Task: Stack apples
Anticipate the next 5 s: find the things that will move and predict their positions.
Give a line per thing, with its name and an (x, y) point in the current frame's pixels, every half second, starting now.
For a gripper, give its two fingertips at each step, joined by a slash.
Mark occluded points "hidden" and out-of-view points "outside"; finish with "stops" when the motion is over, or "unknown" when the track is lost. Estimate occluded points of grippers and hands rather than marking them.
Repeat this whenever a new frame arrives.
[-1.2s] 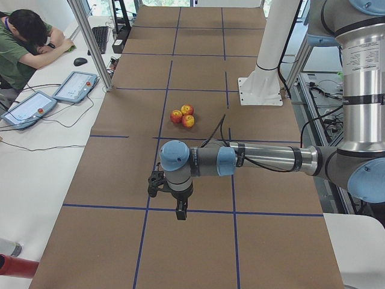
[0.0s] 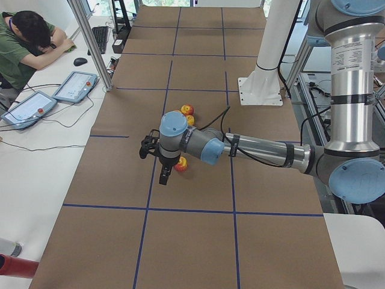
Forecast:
red-yellow apple: (180, 164) (180, 164) (180, 164) (180, 164) (180, 164) (181, 163) (183, 157) (180, 138) (177, 117) (178, 107) (181, 107)
robot's left gripper: (164, 185)/(170, 166) (170, 168)/(174, 152) (171, 170)/(174, 155) (172, 168)/(176, 154) (175, 172)/(179, 158) (178, 172)/(182, 157) (182, 167)/(185, 156) (181, 147)/(183, 137) (173, 120)/(172, 111) (181, 114)/(179, 104) (182, 114)/(180, 105)

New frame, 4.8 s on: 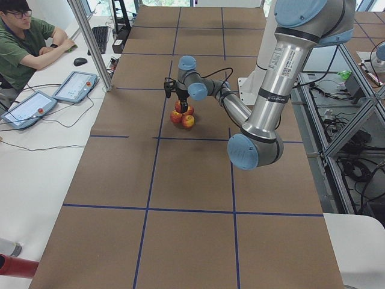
robot's left gripper: (183, 114)/(180, 105) (182, 115)/(180, 106) (183, 116)/(180, 107) (184, 117)/(181, 106) (183, 114)/(180, 103) (179, 112)/(176, 100) (170, 134)/(171, 120) (170, 172)/(177, 156) (180, 210)/(188, 191) (182, 212)/(189, 191) (175, 205)/(183, 186)

